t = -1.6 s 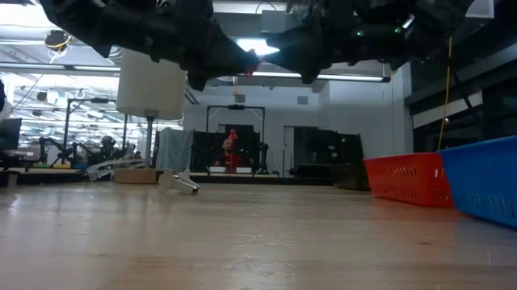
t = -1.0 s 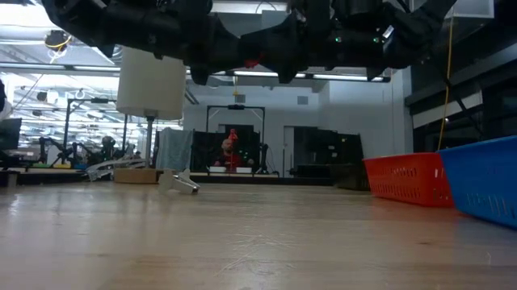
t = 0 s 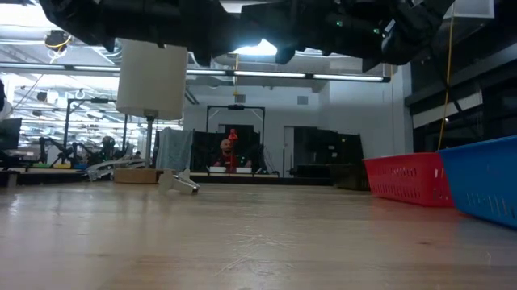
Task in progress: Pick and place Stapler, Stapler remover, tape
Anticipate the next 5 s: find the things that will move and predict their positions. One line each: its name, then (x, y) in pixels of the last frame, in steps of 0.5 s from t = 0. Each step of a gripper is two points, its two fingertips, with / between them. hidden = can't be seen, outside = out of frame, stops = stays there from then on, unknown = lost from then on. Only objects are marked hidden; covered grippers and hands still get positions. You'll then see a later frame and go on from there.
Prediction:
small red stapler: hidden hidden hidden hidden (276, 43) (332, 27) (393, 5) hidden hidden hidden hidden
robot's left gripper: (259, 37)/(261, 34) (259, 37)/(261, 34) (259, 37)/(260, 33) (259, 40)/(261, 32) (254, 30)/(257, 10) (238, 36)/(239, 18) (236, 44)/(238, 27) (231, 62)/(231, 47) (212, 94)/(210, 84) (212, 95)/(210, 85) (199, 112)/(194, 105)
robot's right gripper: (241, 10)/(240, 15) (242, 10)/(238, 26) (241, 23)/(240, 27) (241, 25)/(239, 30) (257, 33)/(255, 38) (307, 22)/(303, 28) outside outside outside outside/(491, 96) outside/(478, 76)

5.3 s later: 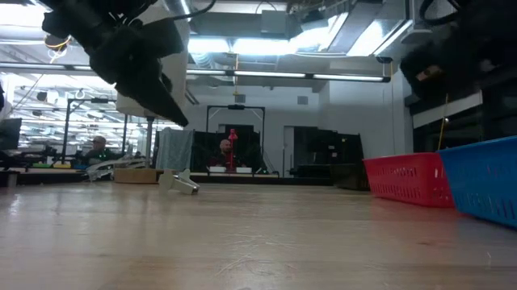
white staple remover: (178, 182) (178, 182) (178, 182) (178, 182) (184, 179) (211, 149) (251, 87) (269, 51) (275, 37) stops
robot's left gripper: (187, 124)/(181, 119) (177, 151)/(169, 153) (172, 170)/(165, 174) (168, 174)/(165, 176) (182, 178)/(182, 178) (216, 138)/(216, 138) (250, 71)/(250, 71) (268, 22)/(268, 22) (271, 16)/(271, 16) stops
robot's right gripper: (485, 28)/(440, 58) (403, 43)/(379, 60) (393, 47)/(372, 63) (393, 46)/(372, 62) (392, 43)/(371, 60) (379, 44)/(362, 59) (348, 48)/(336, 57) (299, 25)/(287, 11) (281, 26)/(270, 16) (285, 44)/(278, 36) (285, 46)/(283, 44)

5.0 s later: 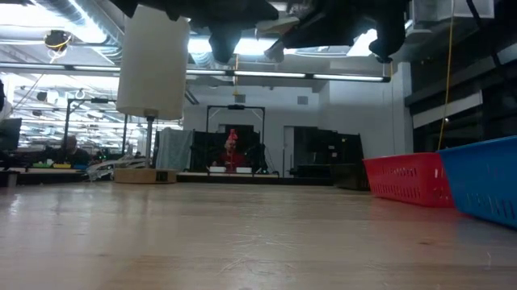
white staple remover: (278, 35) (299, 52) (373, 72) (418, 118) (440, 159) (437, 174) (434, 183) stops
robot's left gripper: (274, 14)/(274, 13) (276, 26)/(275, 13) (275, 40)/(277, 24) (275, 40)/(276, 27) (264, 61)/(261, 50) (210, 45)/(205, 34) (159, 50)/(150, 39) (151, 69)/(142, 59) (152, 66)/(145, 56) stops
robot's right gripper: (285, 46)/(283, 44) (304, 58)/(301, 57) (378, 73)/(374, 74) (431, 119)/(427, 120) (452, 134)/(445, 139) (457, 134)/(445, 143) (445, 127)/(433, 135) (451, 99)/(431, 116) (473, 43)/(441, 61) outside/(432, 10) outside/(432, 8)

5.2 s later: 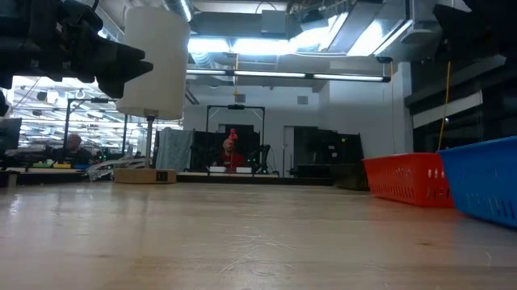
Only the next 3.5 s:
robot's right gripper: outside/(436, 7) (463, 45)/(433, 52) stops

